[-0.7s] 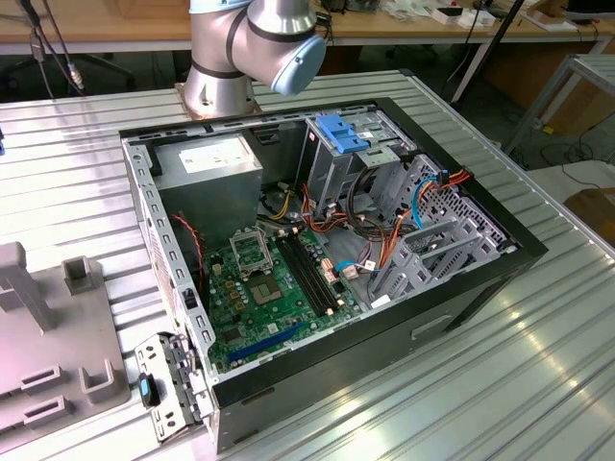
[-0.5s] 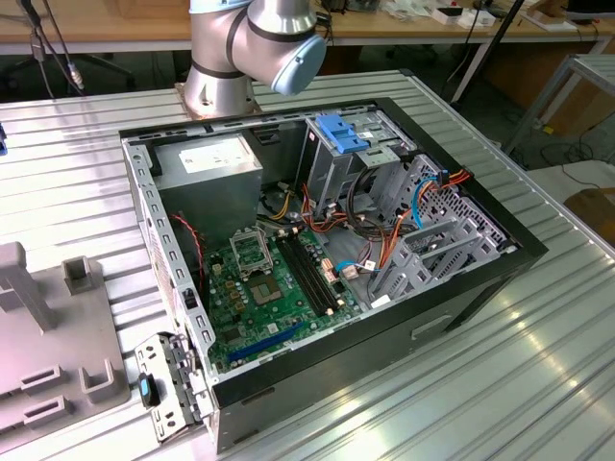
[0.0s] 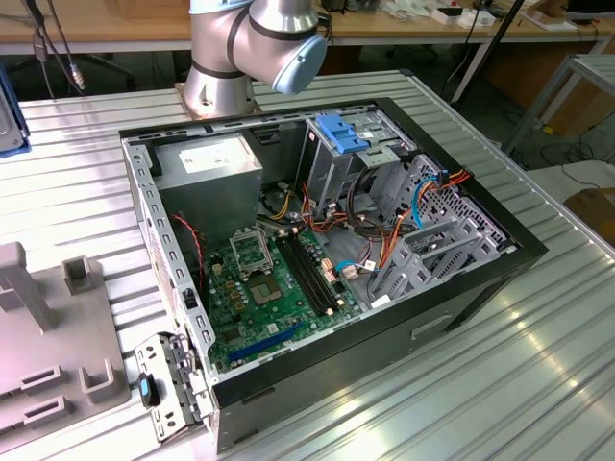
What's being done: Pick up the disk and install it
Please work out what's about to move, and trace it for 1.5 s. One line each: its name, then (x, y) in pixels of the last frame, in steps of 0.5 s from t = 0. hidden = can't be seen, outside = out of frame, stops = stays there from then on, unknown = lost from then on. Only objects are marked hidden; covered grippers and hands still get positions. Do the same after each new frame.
hard disk in blue caddy: (10, 117) (14, 104) (22, 94) (32, 89)

